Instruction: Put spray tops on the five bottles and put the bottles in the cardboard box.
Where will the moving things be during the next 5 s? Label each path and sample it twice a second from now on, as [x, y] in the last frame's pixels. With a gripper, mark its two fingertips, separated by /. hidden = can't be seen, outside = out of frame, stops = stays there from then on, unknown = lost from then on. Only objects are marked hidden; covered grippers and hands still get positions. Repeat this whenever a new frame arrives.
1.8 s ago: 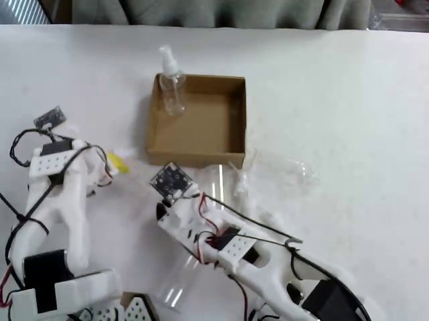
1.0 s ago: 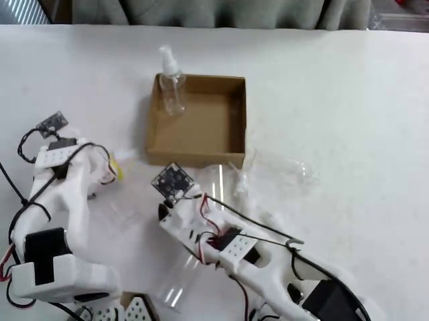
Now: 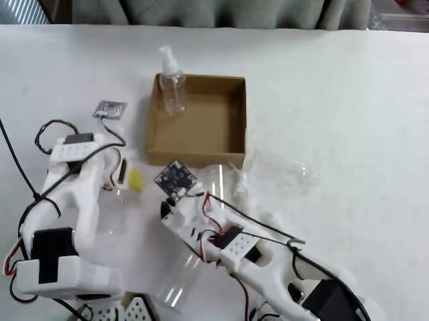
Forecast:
clear plastic bottle: [113, 197] [115, 197] [116, 197] [116, 197] [116, 197] [116, 198] [116, 198] [115, 198] [108, 197] [82, 190] [61, 186]
left gripper: [141, 191]/[99, 187] [143, 189]/[99, 184] [143, 186]/[99, 182] [144, 189]/[99, 184] [144, 191]/[99, 186] [144, 191]/[99, 186] [145, 192]/[99, 186] [143, 192]/[99, 186] [130, 189]/[94, 185] [102, 178]/[67, 184] [78, 172]/[44, 186]
right gripper: [163, 209]/[170, 201] [163, 209]/[170, 201] [163, 209]/[170, 201] [163, 209]/[170, 201] [163, 209]/[170, 200] [164, 208]/[171, 200] [165, 207]/[172, 199] [166, 206]/[173, 198] [166, 206]/[173, 198] [163, 205]/[170, 197] [147, 205]/[153, 196]

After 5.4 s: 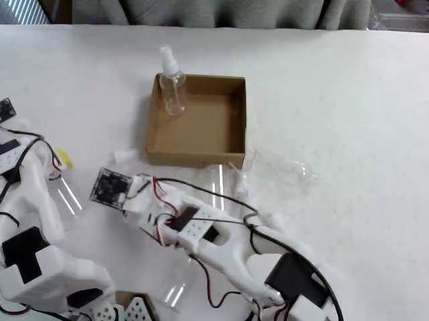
white spray top: [123, 157] [123, 157] hidden hidden hidden [221, 149] [267, 178] [312, 206] [339, 224] [351, 237] [357, 243]
right gripper: [127, 211]/[131, 200] [122, 191]/[122, 153] [121, 180]/[126, 149] [134, 167]/[137, 150] [185, 165]/[194, 146] [235, 168]/[248, 149] [277, 194]/[289, 177] [319, 221]/[329, 205] [343, 237]/[352, 222] [359, 252]/[369, 232] [368, 261]/[381, 238]

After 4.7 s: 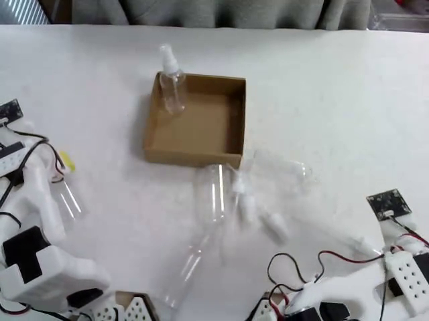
white spray top: [356, 243] [358, 243] [358, 243] [356, 243] [361, 242] [369, 224] [363, 206] [358, 212] [354, 218] [352, 219] [351, 220]
right gripper: [365, 259]/[376, 236] [370, 261]/[385, 240] [366, 257]/[381, 243] [357, 253]/[370, 239] [364, 251]/[375, 237] [367, 229]/[381, 225] [352, 207]/[369, 211] [348, 212]/[366, 217] [344, 217]/[362, 222] [342, 219]/[360, 224] [340, 219]/[359, 224]

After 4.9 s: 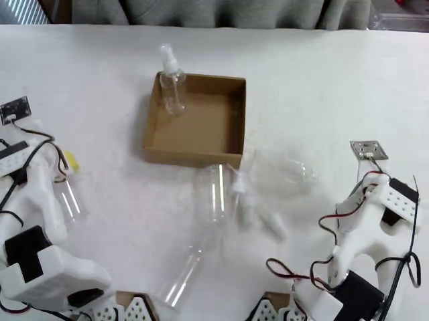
clear plastic bottle: [60, 185] [60, 185] [60, 185] [60, 185] [60, 185] [61, 186] [62, 187] [50, 170] [88, 162] [116, 171] [138, 182]
white spray top: [351, 220] [351, 220] hidden hidden hidden hidden hidden hidden hidden [370, 136] [312, 114]
left gripper: [78, 170]/[44, 183] [78, 170]/[44, 183] [78, 170]/[44, 183] [78, 170]/[44, 183] [78, 170]/[44, 183] [79, 171]/[45, 184] [79, 173]/[45, 186] [70, 152]/[34, 164] [112, 137]/[71, 138] [146, 148]/[105, 141] [170, 165]/[132, 154]
right gripper: [340, 219]/[359, 224] [339, 219]/[360, 224] [334, 218]/[361, 225] [332, 217]/[354, 223] [332, 217]/[350, 222] [338, 216]/[356, 222] [355, 216]/[373, 222] [376, 211]/[393, 219] [367, 198]/[387, 205] [355, 153]/[380, 155] [298, 114]/[326, 111]

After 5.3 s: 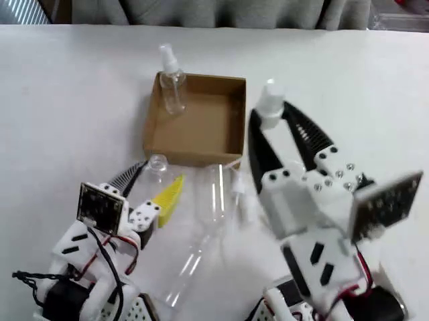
clear plastic bottle: [151, 189] [163, 194] [163, 194] [163, 194] [163, 194] [163, 194] [163, 195] [160, 194] [152, 191] stops
white spray top: [269, 109] [213, 107] [199, 102] [187, 104] [181, 118] [176, 136] [173, 150] [169, 155] [162, 153] [160, 153] [157, 154]
left gripper: [183, 175]/[148, 160] [194, 183]/[160, 165] [194, 183]/[160, 165] [194, 183]/[160, 165] [194, 184]/[160, 165] [194, 183]/[161, 165] [194, 183]/[161, 165] [192, 181]/[157, 164] [185, 175]/[148, 162] stops
right gripper: [253, 109]/[283, 102] [196, 111]/[229, 97] [183, 105]/[212, 91] [172, 107]/[199, 93] [167, 123]/[192, 109] [163, 142]/[187, 129] [160, 157]/[187, 140] [163, 167]/[198, 140] [179, 159]/[208, 140] [183, 137]/[191, 134] [174, 135]/[179, 133]

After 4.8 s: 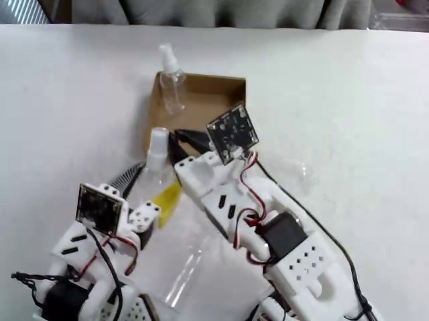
clear plastic bottle: [149, 191] [150, 191] [149, 181] [145, 164] [142, 147] [150, 127] [158, 112] [170, 114] [173, 116] [173, 113] [174, 110]
white spray top: [157, 152] [156, 156] [150, 151] [140, 141] [129, 130] [137, 105] [145, 85] [156, 88] [162, 89] [163, 86] [164, 84]
left gripper: [183, 175]/[145, 162] [183, 175]/[145, 162] [180, 165]/[139, 154] [173, 149]/[129, 142] [166, 133]/[118, 129] [171, 110]/[128, 106] [177, 92]/[138, 90] [186, 96]/[151, 96] [190, 100]/[158, 99] [190, 97]/[158, 95] [190, 94]/[159, 92]
right gripper: [170, 132]/[175, 130] [181, 138]/[186, 136] [211, 156]/[216, 154] [253, 181]/[260, 180] [296, 207]/[304, 205] stops

